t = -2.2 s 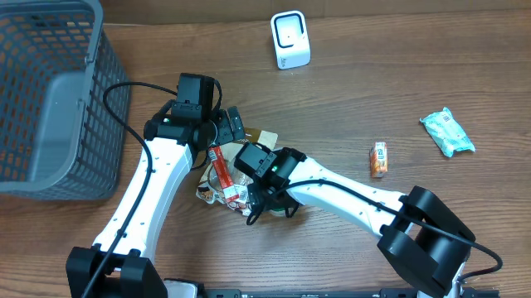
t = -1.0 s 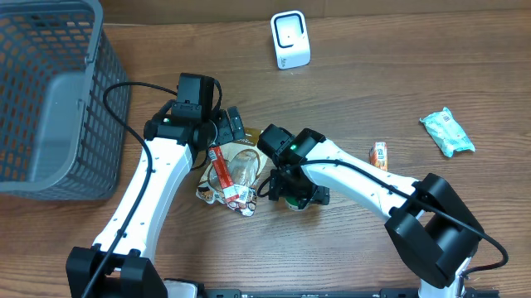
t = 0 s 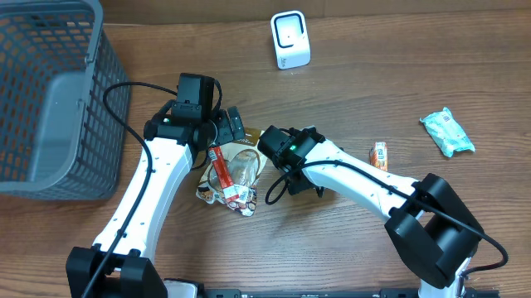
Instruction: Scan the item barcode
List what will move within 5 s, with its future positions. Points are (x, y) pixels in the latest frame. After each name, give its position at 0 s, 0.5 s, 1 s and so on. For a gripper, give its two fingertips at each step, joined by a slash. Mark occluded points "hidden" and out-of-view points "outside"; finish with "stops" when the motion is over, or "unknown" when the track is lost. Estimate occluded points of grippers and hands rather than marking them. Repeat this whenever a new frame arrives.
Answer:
white jar with green lid: hidden (319, 175) (310, 174) (310, 174) (308, 172) (310, 173) stops
robot's right gripper: (304, 181)/(341, 168) (297, 165)/(336, 169) (296, 159)/(327, 182) (296, 156)/(323, 184) (303, 162)/(318, 179) (302, 164)/(325, 174) (296, 170)/(335, 166) (297, 172)/(336, 168) (293, 172)/(332, 168) (295, 176)/(334, 171) (300, 174)/(328, 171)

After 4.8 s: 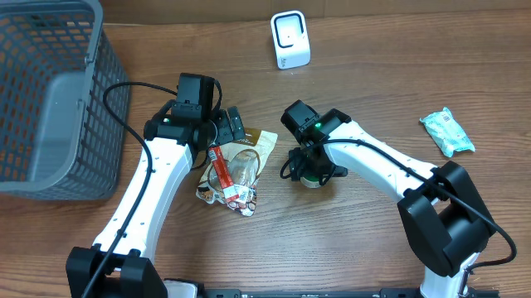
white jar with green lid: (313, 173) (314, 173) (316, 174) (318, 176) (312, 173) (308, 176) (305, 176) (302, 176) (301, 170) hidden hidden
robot's right gripper: (299, 174)/(330, 171) (302, 174)/(328, 171) (305, 176)/(328, 175) (300, 175)/(325, 175) (298, 167)/(319, 179) (295, 173)/(315, 189) (290, 171)/(308, 191) (288, 170)/(305, 192) (287, 166)/(304, 186) (307, 144)/(328, 153) (301, 74)/(325, 76)

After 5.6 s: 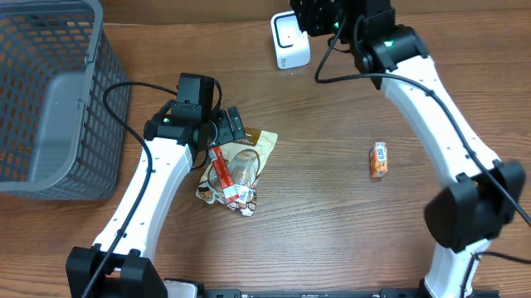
white jar with green lid: hidden (291, 6) (291, 4) (291, 11) hidden hidden (420, 117) (419, 146) (422, 158) stops
robot's right gripper: outside (280, 12)/(302, 8) (278, 7)/(299, 2) (281, 20)/(301, 17) (277, 18)/(295, 13) outside (405, 94)/(433, 102) (408, 149)/(434, 153) (410, 160)/(436, 164) (407, 158)/(443, 164) (414, 132)/(451, 139)

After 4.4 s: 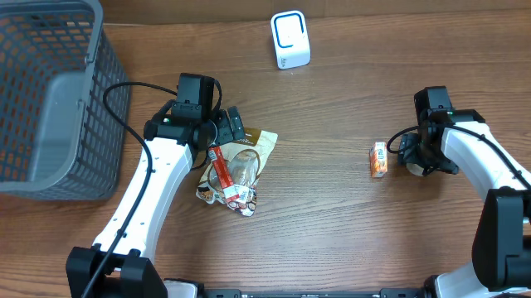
small orange packet: (378, 160) (378, 160) (378, 160) (372, 160) (367, 160) hidden (358, 161) stops
robot's right gripper: (408, 158)/(441, 164) (411, 144)/(451, 151) (415, 140)/(415, 140) (399, 149)/(399, 149) (363, 161)/(364, 161) (337, 163)/(345, 162) (361, 156)/(372, 156) (365, 164)/(375, 164) (364, 165)/(374, 165) stops

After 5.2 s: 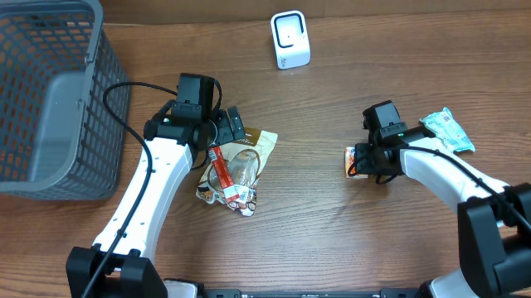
small orange packet: (358, 162) (357, 162) (354, 166) (343, 161) (336, 169) (338, 173) (337, 171) (351, 150) (376, 89) hidden hidden
robot's right gripper: (360, 163)/(372, 164) (364, 165)/(364, 165) (360, 168)/(360, 168) (351, 161)/(351, 161) (344, 172)/(344, 172) (347, 178)/(347, 178) (346, 172)/(346, 172) (358, 150)/(358, 150) (386, 91)/(386, 91) (345, 20)/(345, 20) (320, 29)/(320, 29)

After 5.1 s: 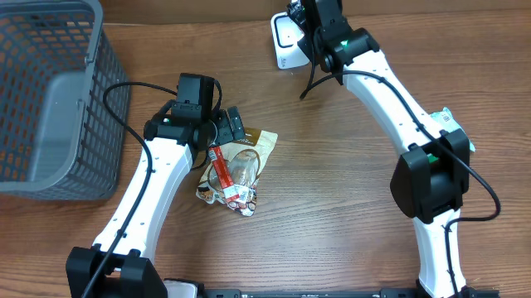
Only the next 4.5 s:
small orange packet: hidden hidden hidden hidden hidden (407, 108) (406, 114) (406, 123) (405, 131) (405, 132)
robot's right gripper: (319, 28)/(319, 28) (311, 12)/(311, 12) (300, 23)/(301, 23) (297, 25)/(297, 25) (325, 20)/(325, 20) (409, 91)/(409, 91) (409, 118)/(425, 121) (347, 123)/(365, 126) (269, 168)/(286, 163) (261, 169)/(278, 163)

